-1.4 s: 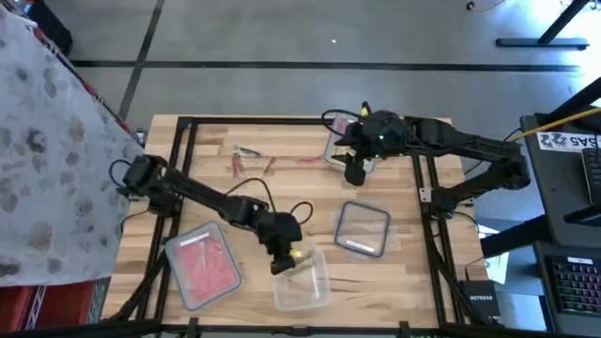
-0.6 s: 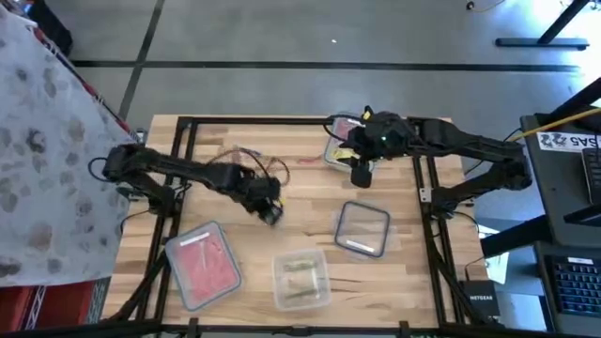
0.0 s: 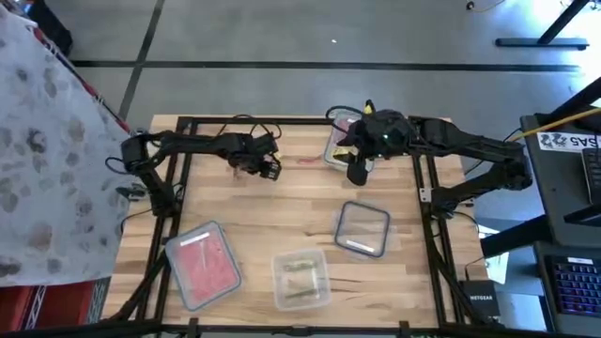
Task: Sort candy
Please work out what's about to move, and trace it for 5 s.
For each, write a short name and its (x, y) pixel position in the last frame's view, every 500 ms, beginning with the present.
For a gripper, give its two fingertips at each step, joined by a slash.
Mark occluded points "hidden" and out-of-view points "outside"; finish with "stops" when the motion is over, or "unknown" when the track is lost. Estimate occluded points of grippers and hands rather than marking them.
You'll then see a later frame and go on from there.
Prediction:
red wrapped candy: hidden hidden (288, 240) (292, 251) (298, 268) stops
red wrapped candy: (235, 165) (235, 165) (235, 165) hidden hidden hidden hidden (255, 188) (284, 247) (295, 271) (300, 282)
red wrapped candy: hidden hidden (239, 163) hidden hidden hidden hidden (260, 186) (279, 189) (280, 190) hidden
left gripper: (262, 169)/(273, 169) (270, 200)/(276, 199) (278, 232)/(280, 228) (270, 226)/(274, 223) (253, 195)/(262, 193) (236, 169)/(247, 169) (235, 166)/(240, 166) (252, 189)/(256, 185) (275, 252)/(277, 248) (286, 273)/(288, 269) (289, 224)/(294, 215)
right gripper: (336, 144)/(332, 157) (333, 141)/(329, 154) (329, 138)/(325, 151) stops

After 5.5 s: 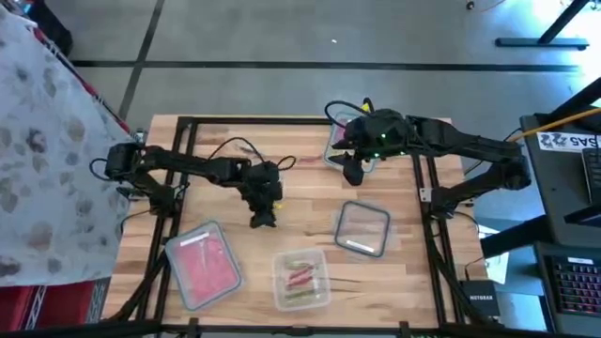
left gripper: (272, 212)/(275, 203) (273, 205)/(278, 198) (273, 197)/(281, 193) (274, 192)/(284, 189) (276, 194)/(284, 191) (278, 196)/(284, 194) (281, 204)/(285, 201) (288, 236)/(290, 232) (295, 268)/(296, 263) (295, 266)/(296, 261) (295, 266)/(297, 256)

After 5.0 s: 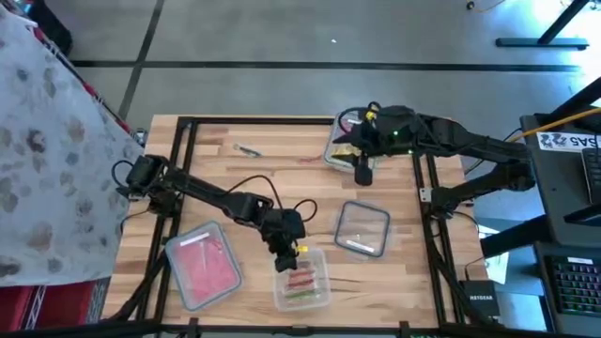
green wrapped candy: (248, 150) (248, 150) hidden hidden hidden hidden hidden hidden (302, 266) (302, 268) (300, 271)
left gripper: (295, 266)/(297, 256) (283, 239)/(290, 232) (261, 179)/(269, 171) (250, 156)/(255, 147) (257, 164)/(260, 155) (274, 178)/(276, 172) (291, 193)/(292, 188) (304, 219)/(305, 214) (303, 253)/(304, 248) (300, 261)/(302, 255) (300, 253)/(303, 243)
right gripper: (332, 142)/(331, 156) (332, 141)/(332, 155) (337, 121)/(333, 135) (330, 108)/(323, 119) (336, 109)/(330, 119) (354, 109)/(350, 120) (372, 110)/(371, 122) (384, 111)/(380, 122) (398, 118)/(390, 130) (414, 125)/(408, 138) (427, 129)/(427, 142)

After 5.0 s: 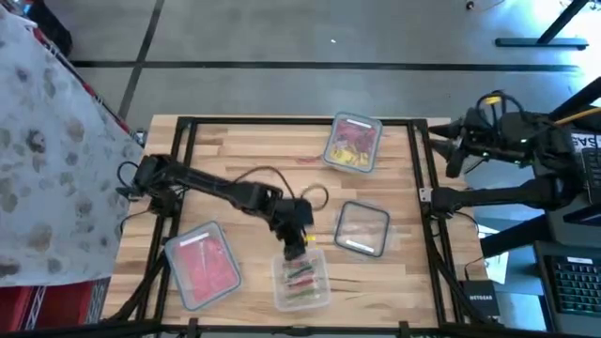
pink wrapped candy: (309, 160) (309, 160) (308, 160) hidden hidden hidden (302, 289) stops
left gripper: (300, 253)/(303, 243) (300, 171)/(303, 160) (300, 165)/(301, 156) (298, 175)/(299, 168) (296, 194)/(297, 191) (285, 265)/(286, 261) (295, 289)/(296, 284) (299, 272)/(302, 262) (297, 260)/(301, 250) (293, 258)/(295, 248) (291, 258)/(294, 248)
right gripper: (427, 129)/(427, 142) (405, 125)/(401, 137) (393, 127)/(387, 136) (386, 131)/(381, 139) (384, 137)/(378, 145) (383, 139)/(378, 149) (382, 146)/(378, 157) (383, 154)/(379, 164) stops

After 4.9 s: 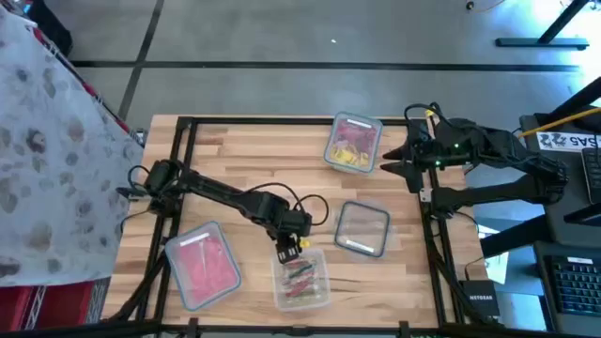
red wrapped candy: (300, 274) (300, 274) (300, 274) (298, 258) (293, 226) (290, 215) stops
red wrapped candy: (300, 284) (300, 284) (300, 284) (299, 267) (295, 235) (293, 224) stops
red wrapped candy: (298, 265) (298, 265) (298, 265) hidden hidden hidden (285, 207) hidden hidden (285, 207) (285, 207)
green wrapped candy: (300, 271) (300, 271) (300, 271) (298, 256) (292, 224) (289, 214) stops
pink wrapped candy: (300, 288) (300, 288) (300, 288) (298, 272) (296, 238) (293, 227) stops
clear plastic container: (301, 280) (301, 280) (301, 280) (298, 263) (293, 230) (290, 219) stops
left gripper: (291, 258)/(294, 248) (290, 259)/(291, 248) (290, 257)/(290, 250) (287, 241)/(287, 237) (284, 212)/(283, 208) (281, 203)/(280, 196) (277, 207)/(280, 198) (272, 220)/(280, 212) (271, 232)/(279, 223) (272, 236)/(280, 225) (274, 236)/(282, 226)
right gripper: (382, 156)/(379, 167) (382, 157)/(379, 167) (383, 156)/(379, 167) (383, 156)/(380, 167) (383, 157)/(380, 168) (384, 158)/(381, 168) (386, 180)/(387, 192) (379, 227)/(384, 238) (369, 248)/(374, 259) (368, 242)/(371, 251) (367, 238)/(369, 244)

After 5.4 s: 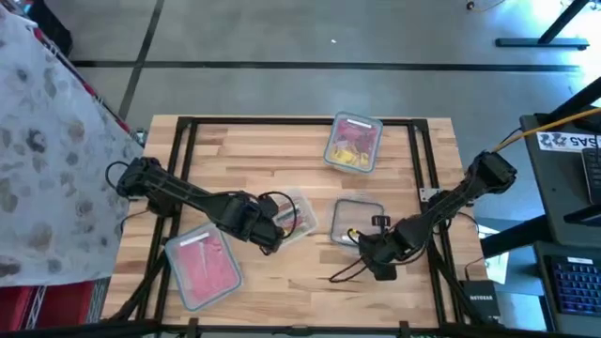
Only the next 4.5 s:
clear lid with gray rim: (358, 223) (359, 220) (356, 219) (348, 222) (337, 219) (316, 194) (305, 183) (310, 192) (303, 190) (281, 202)
left gripper: (279, 238)/(286, 227) (308, 236)/(313, 220) (326, 232)/(328, 217) (325, 229)/(326, 220) (320, 221)/(320, 217) (295, 197)/(294, 193) (282, 185)/(280, 181) (285, 190)/(283, 185) (277, 191)/(276, 187) (253, 196)/(253, 192)
right gripper: (367, 238)/(369, 243) (377, 231)/(378, 238) (379, 226)/(380, 233) (370, 223)/(371, 230) (362, 218)/(363, 226) (361, 207)/(360, 222) (354, 196)/(350, 215) (346, 194)/(341, 213) (340, 200)/(334, 208) (313, 208)/(309, 213)

